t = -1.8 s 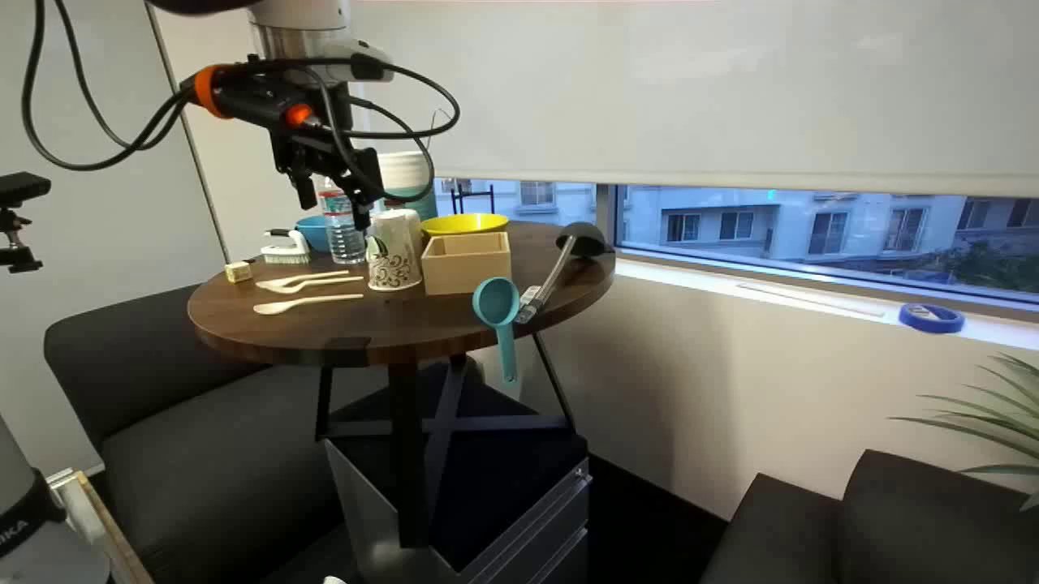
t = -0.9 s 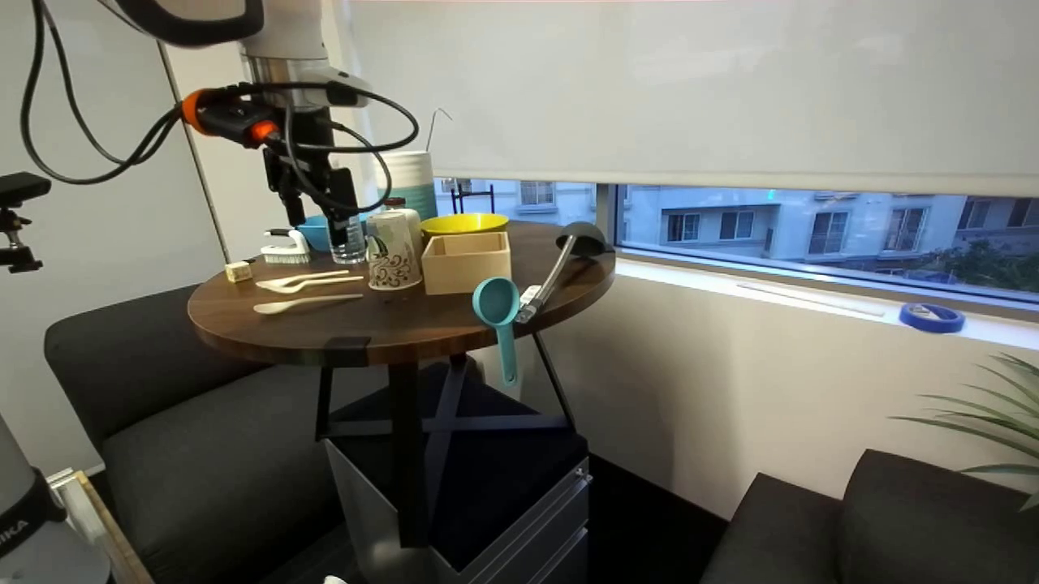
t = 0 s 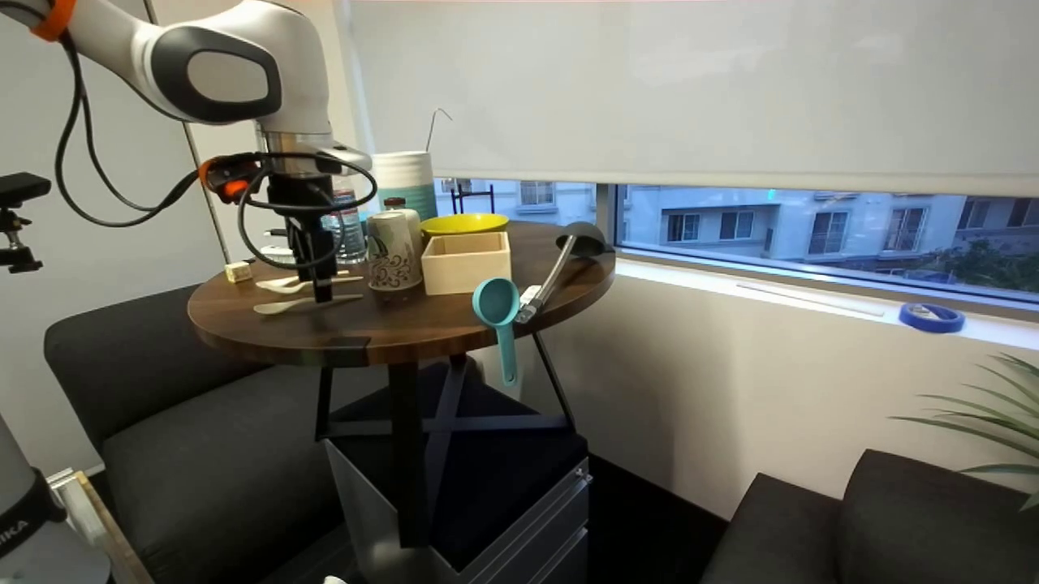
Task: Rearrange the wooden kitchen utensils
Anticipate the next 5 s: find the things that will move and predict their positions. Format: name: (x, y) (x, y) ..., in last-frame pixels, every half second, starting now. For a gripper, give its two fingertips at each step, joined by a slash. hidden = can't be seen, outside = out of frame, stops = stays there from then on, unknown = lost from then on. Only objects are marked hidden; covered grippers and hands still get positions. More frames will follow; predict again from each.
light wooden spoon: (305, 302) (305, 301) (302, 295) (293, 283) (283, 271) (291, 272) stops
gripper: (324, 299)/(309, 282) (318, 311)/(312, 300) (312, 296)/(310, 293) (293, 251)/(291, 249) (286, 259)/(283, 257) (299, 272)/(296, 270) (313, 265)/(301, 256) (323, 267)/(307, 254) (311, 273)/(298, 263) (302, 279)/(294, 272) (301, 284)/(292, 277)

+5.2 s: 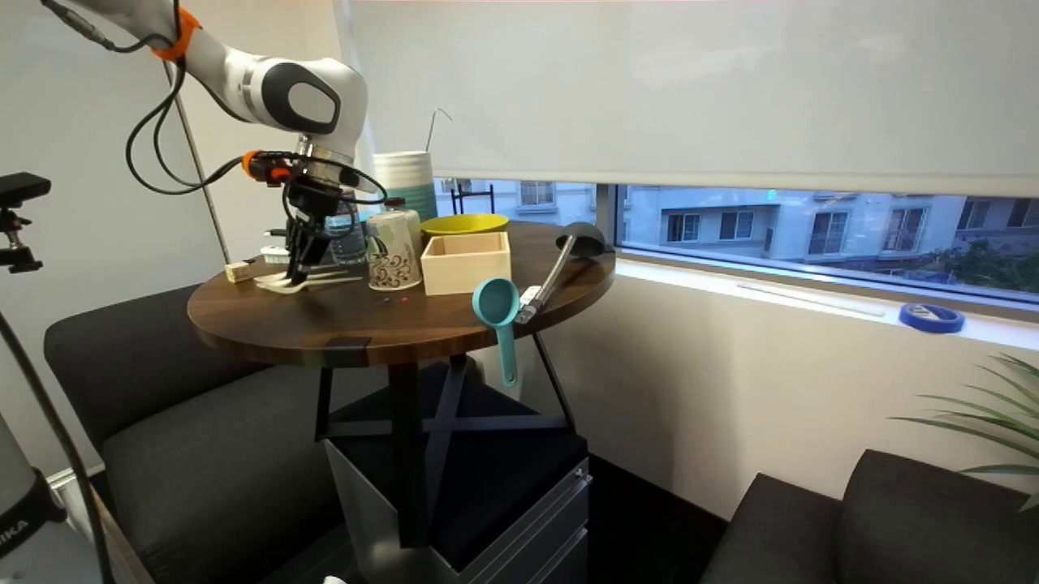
gripper: (299, 284)/(293, 280) (299, 280)/(296, 277) (307, 262)/(304, 259) (305, 276)/(303, 273) (297, 293)/(295, 289) (302, 287)/(294, 275) (304, 254)/(285, 235) (309, 266)/(287, 249) (311, 277)/(296, 266) (308, 275)/(304, 272) (313, 275)/(310, 272)

